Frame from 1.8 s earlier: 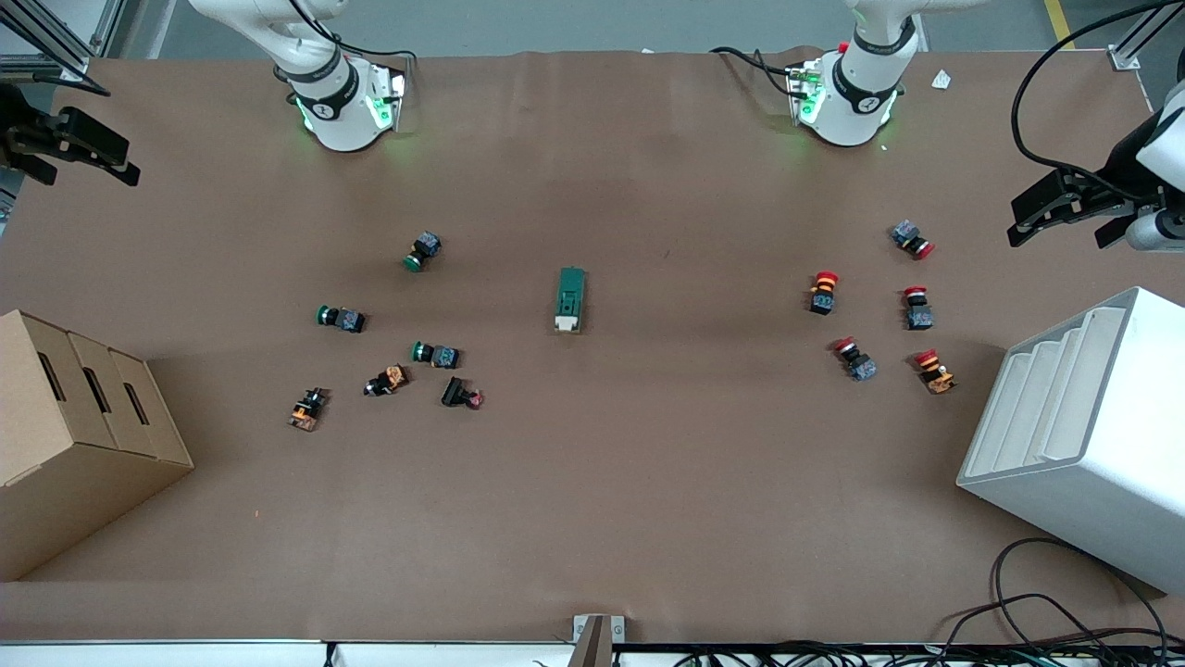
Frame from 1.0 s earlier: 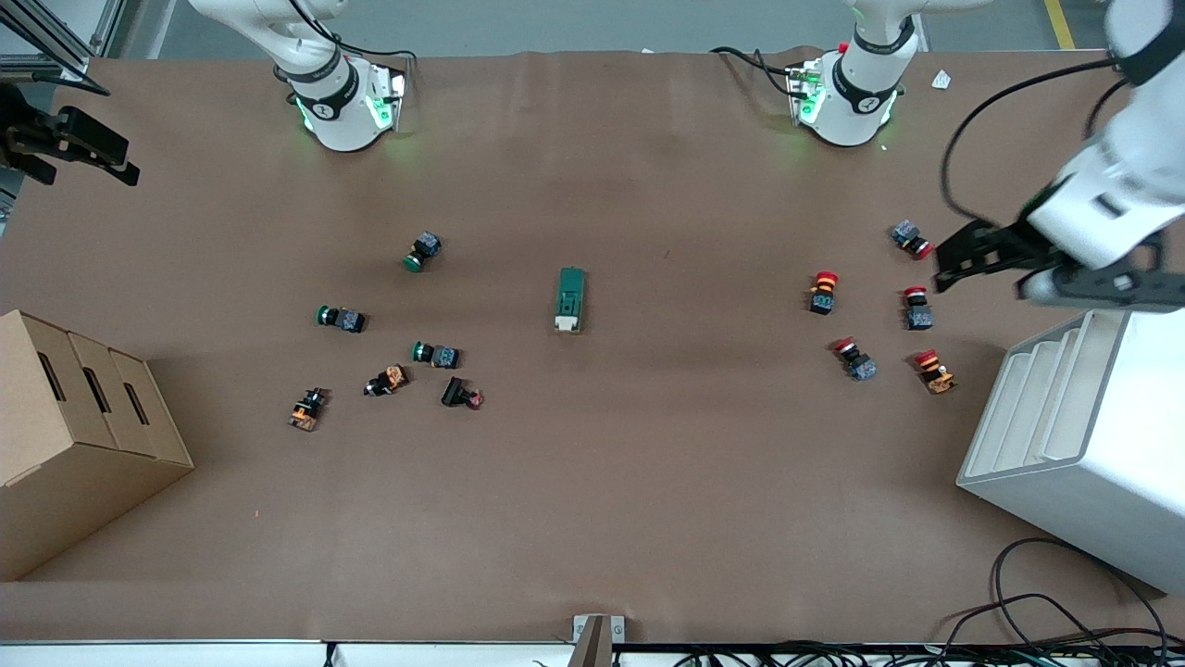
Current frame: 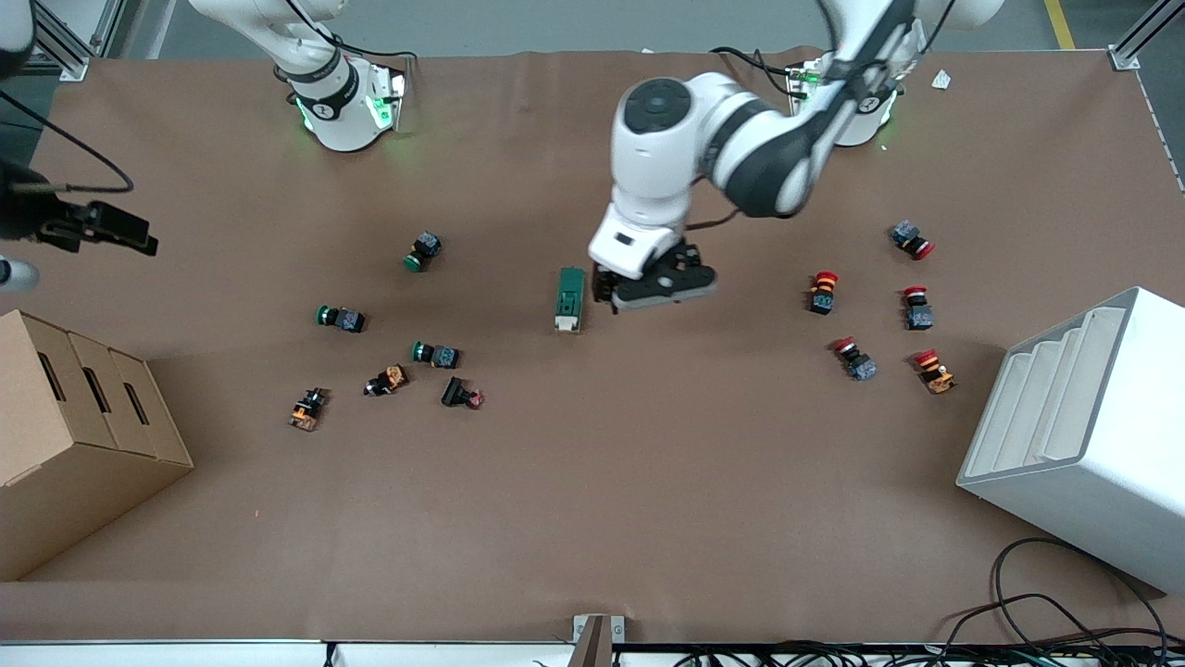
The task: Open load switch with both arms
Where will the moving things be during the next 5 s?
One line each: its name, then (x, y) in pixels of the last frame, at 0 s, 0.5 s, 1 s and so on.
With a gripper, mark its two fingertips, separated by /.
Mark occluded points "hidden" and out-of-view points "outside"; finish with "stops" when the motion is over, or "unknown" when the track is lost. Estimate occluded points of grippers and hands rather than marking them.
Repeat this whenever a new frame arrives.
robot's left gripper: (615, 310)/(672, 299) (578, 293)/(627, 283) (550, 277)/(596, 272) stops
robot's right gripper: (81, 246)/(153, 249) (178, 260)/(234, 290) (356, 286)/(392, 333) (465, 309)/(486, 359) (531, 310)/(541, 359) (556, 297)/(562, 345) (567, 283)/(571, 330) (564, 268)/(569, 316) (560, 247)/(566, 295) (561, 233)/(569, 281) (563, 230)/(571, 277)

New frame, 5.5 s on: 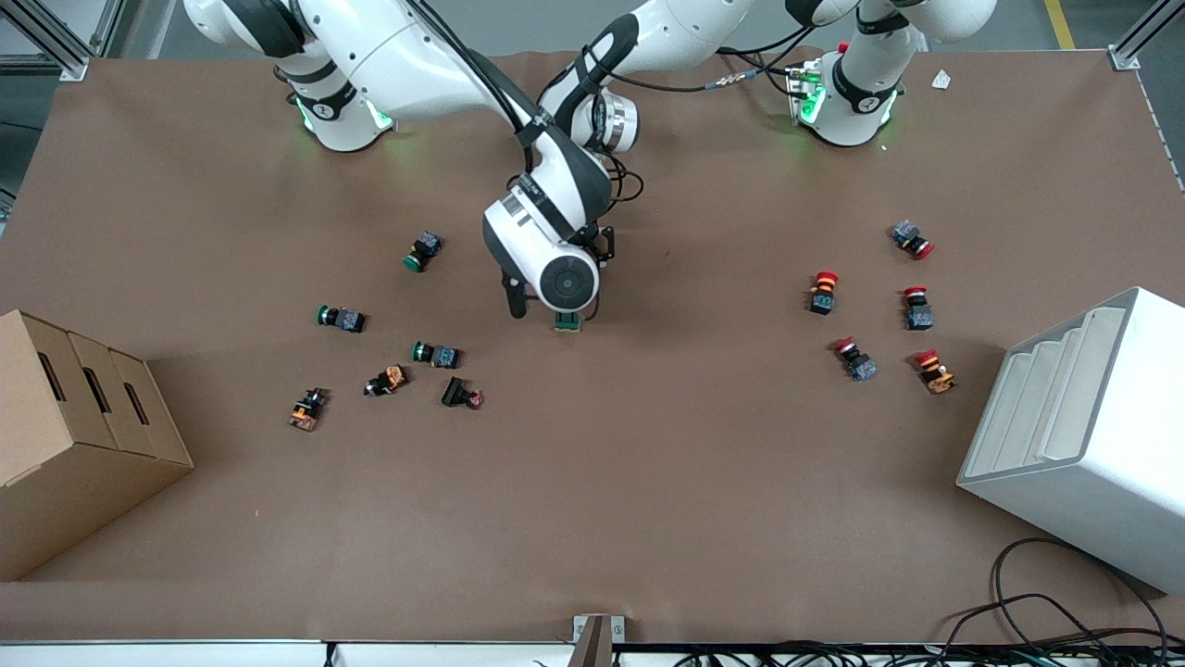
robot's left gripper: (552, 277)/(596, 281) (552, 277)/(596, 281) (549, 277)/(593, 279) (535, 252)/(584, 246) (565, 282)/(624, 268) (695, 354)/(764, 337) (874, 359)/(951, 337) (976, 288)/(1059, 275) (1006, 236)/(1088, 232) (987, 208)/(1067, 205) (987, 206)/(1068, 204)
robot's right gripper: (554, 241)/(564, 287) (453, 297)/(486, 339) (297, 333)/(351, 356) (153, 331)/(218, 338) (97, 303)/(169, 308) (65, 294)/(140, 297) (76, 285)/(151, 287) (77, 275)/(152, 276) (70, 244)/(147, 246) (53, 203)/(132, 206) (42, 189)/(123, 192)

